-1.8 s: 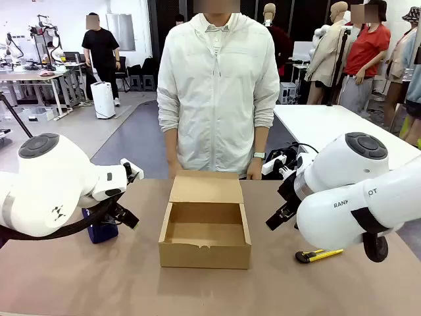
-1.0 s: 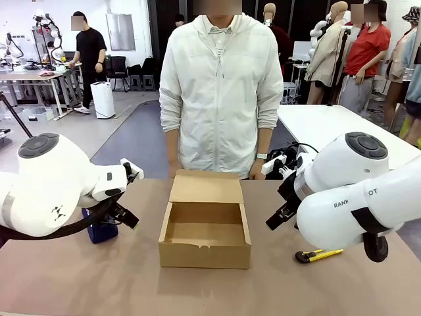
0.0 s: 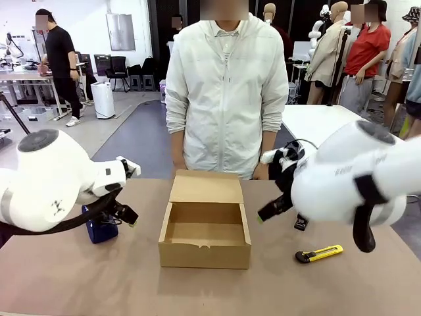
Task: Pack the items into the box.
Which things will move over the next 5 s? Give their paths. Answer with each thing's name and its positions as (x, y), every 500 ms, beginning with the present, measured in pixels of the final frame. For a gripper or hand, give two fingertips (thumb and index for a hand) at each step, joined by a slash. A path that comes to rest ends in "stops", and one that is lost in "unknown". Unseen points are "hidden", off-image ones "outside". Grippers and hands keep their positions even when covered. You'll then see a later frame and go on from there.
hand on the left: (185, 176)/(181, 184) (174, 168)/(168, 172) (163, 160)/(155, 160) (142, 165)/(127, 168) (127, 172)/(105, 182) (128, 172)/(108, 183) (129, 172)/(111, 184) (142, 174)/(127, 184) (155, 176)/(144, 185) (167, 178)/(161, 185) (176, 179)/(172, 186)
hand on the right: (253, 181)/(257, 188) (255, 182)/(258, 188) (257, 183)/(260, 189) (253, 183)/(256, 189) (248, 183)/(251, 189) (245, 183)/(249, 190) (243, 184)/(247, 190) (245, 183)/(249, 190) (247, 183)/(251, 190) (250, 183)/(253, 189) (251, 182)/(255, 189)
robot's left gripper: (134, 224)/(111, 212) (108, 158)/(93, 170) outside outside outside outside (84, 153)/(56, 163) (85, 154)/(57, 165) (86, 158)/(57, 167) (84, 164)/(54, 174) (99, 177)/(70, 185)
robot's right gripper: (283, 209)/(260, 218) (331, 167)/(313, 152) outside outside stops

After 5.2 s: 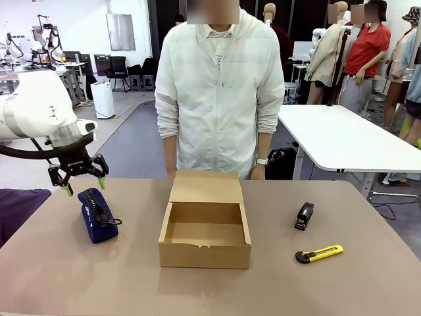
navy blue zippered pouch: (99, 215) (99, 215) (99, 215) (99, 215) (99, 215) (99, 215) (99, 215) (91, 198) (70, 169) (68, 162) (137, 166)
robot's left gripper: (102, 188)/(72, 194) (103, 192)/(72, 198) (100, 184)/(72, 196) (101, 188)/(73, 199) (108, 205)/(81, 216) (106, 210)/(84, 219) (100, 214)/(91, 218) (93, 203)/(91, 204) (53, 153)/(51, 153) (67, 161)/(65, 162) (135, 155)/(133, 155)

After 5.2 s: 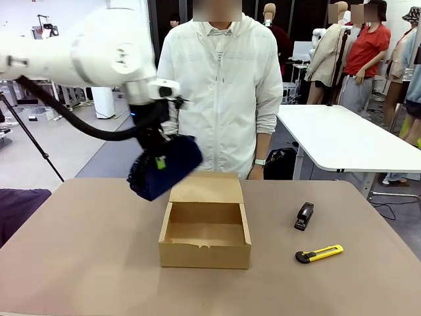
navy blue zippered pouch: (165, 167) (204, 183) (209, 184) (207, 208) (202, 227) (198, 241) stops
hand on the right: (248, 182)/(251, 189) (249, 182)/(252, 189) (249, 182)/(252, 189) (250, 182)/(254, 189) (251, 182)/(254, 189) (251, 182)/(255, 189) (251, 183)/(254, 189) (251, 183)/(254, 190) (251, 184)/(254, 190) (251, 184)/(255, 190) (246, 172)/(242, 179)
robot's left gripper: (161, 166)/(159, 165) (204, 182)/(204, 181) (204, 182)/(203, 181) (205, 209)/(205, 207) (201, 229)/(200, 228) (197, 242)/(197, 240) (203, 234)/(202, 223) (197, 192)/(190, 178) (77, 165)/(80, 170) (14, 180)/(19, 195) (18, 176)/(23, 190)

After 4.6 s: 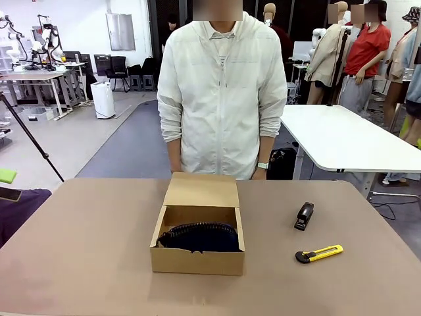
hand on the left: (181, 181)/(178, 188) (178, 182)/(174, 188) (169, 181)/(165, 188) (162, 181)/(158, 188) (162, 181)/(158, 188) (165, 181)/(161, 188) (171, 182)/(167, 188) (174, 181)/(170, 188) stops
hand on the right: (251, 184)/(255, 190) (244, 169)/(239, 176) (260, 178)/(270, 187) (274, 185)/(294, 195) (273, 183)/(294, 192) (266, 182)/(282, 190) (256, 182)/(262, 189) (251, 182)/(254, 189) (250, 183)/(253, 190) stops
robot's right gripper: outside outside outside outside (383, 153)/(360, 133) (357, 174)/(327, 170) (357, 176)/(328, 171) (327, 202)/(300, 203) (324, 205)/(298, 205) (323, 206)/(295, 203) (315, 207)/(291, 195)

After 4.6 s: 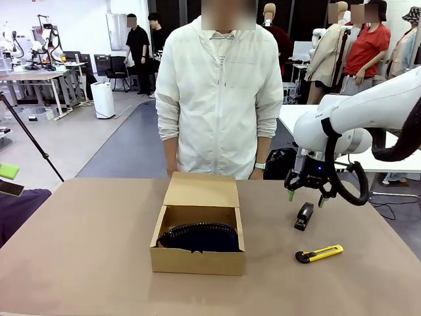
black stapler: (304, 216) (304, 216) (304, 216) (305, 216) (306, 217) (314, 210) (321, 203) (329, 196) (280, 197) (230, 198) (191, 199)
hand on the right: (249, 184)/(252, 191) (248, 184)/(251, 191) (246, 184)/(250, 190) (246, 184)/(249, 190) (245, 184)/(249, 190) (245, 183)/(248, 190) (244, 183)/(247, 190) (243, 183)/(247, 190) stops
robot's right gripper: (320, 206)/(293, 200) (315, 209)/(291, 196) (320, 222)/(295, 211) (316, 222)/(298, 215) (311, 222)/(304, 219) (311, 220)/(311, 220) (324, 201)/(324, 201) (326, 205)/(326, 205) (288, 196)/(288, 196) (217, 195)/(217, 195) (195, 213)/(195, 213)

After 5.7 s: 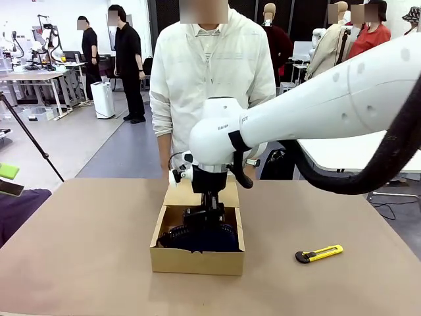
black stapler: (203, 216) (201, 219) (200, 224) hidden hidden hidden hidden hidden hidden hidden hidden
hand on the left: (172, 180)/(168, 187) (174, 180)/(170, 187) (176, 180)/(172, 187) (178, 180)/(174, 187) (179, 180)/(175, 187) (183, 179)/(178, 186) (186, 178)/(182, 185) (189, 176)/(185, 184) outside (196, 192)/(185, 202) (197, 188)/(186, 198)
hand on the right: (240, 182)/(243, 189) (241, 182)/(244, 189) (243, 183)/(247, 190) (246, 183)/(249, 190) (248, 184)/(251, 190) (249, 183)/(252, 190) (250, 183)/(253, 190) (251, 183)/(254, 190) outside (203, 191)/(213, 205) (202, 186)/(212, 200)
robot's right gripper: (207, 227)/(207, 227) (206, 229)/(206, 230) (204, 224)/(205, 232) (204, 211)/(204, 227) (227, 184)/(222, 195) (340, 185)/(333, 176) (386, 213)/(375, 197) (386, 209)/(378, 191) stops

